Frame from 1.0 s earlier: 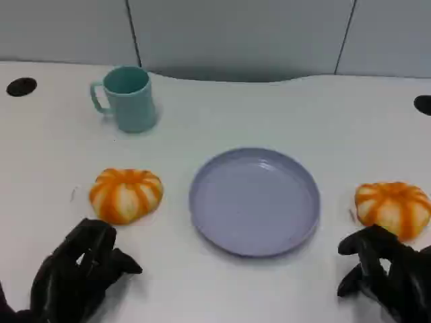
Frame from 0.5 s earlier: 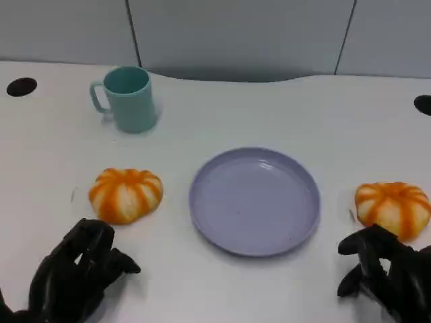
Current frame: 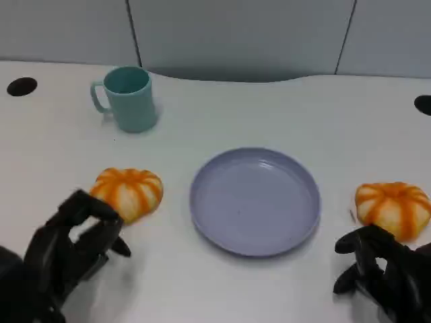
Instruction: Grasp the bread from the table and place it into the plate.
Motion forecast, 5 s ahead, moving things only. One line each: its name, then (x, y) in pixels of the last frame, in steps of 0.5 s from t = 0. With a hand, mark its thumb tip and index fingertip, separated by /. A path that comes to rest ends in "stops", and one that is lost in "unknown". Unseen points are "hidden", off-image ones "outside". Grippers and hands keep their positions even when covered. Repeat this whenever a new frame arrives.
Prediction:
orange striped bread: (126, 196) (126, 196) (126, 196) (126, 196) (127, 196) (130, 196) (159, 188) (156, 193) stops
left robot hand: (129, 254)/(119, 219) (149, 197)/(162, 171) (132, 211)/(150, 162) (136, 211)/(150, 168) (138, 211)/(148, 177) (141, 206)/(145, 182) (165, 156)/(151, 139) (235, 144)/(226, 131) (230, 146)/(227, 136) (191, 155)/(200, 136) (156, 176)/(185, 137)

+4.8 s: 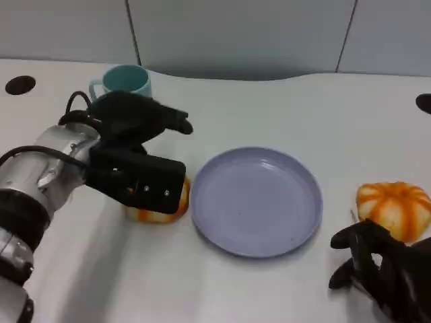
orange striped bread: (154, 193) (154, 193) (156, 194) (157, 194) (157, 198) (150, 172) (199, 151) (239, 146) (238, 194) (244, 215) (244, 215)
left robot hand: (156, 166)/(191, 131) (158, 190)/(176, 146) (163, 200)/(179, 157) (168, 210)/(182, 168) (169, 207)/(176, 175) (165, 181)/(167, 148) (212, 170)/(217, 136) (249, 171)/(259, 136) (246, 210)/(270, 170) (259, 198)/(288, 127) (216, 220)/(225, 168)
right robot hand: (331, 286)/(333, 244) (332, 292)/(333, 250) (331, 297)/(333, 255) (331, 303)/(333, 259) (334, 300)/(337, 257) (332, 295)/(335, 252) (329, 292)/(332, 250) (326, 290)/(329, 248) (321, 291)/(323, 248) (321, 290)/(323, 248) (325, 291)/(327, 249)

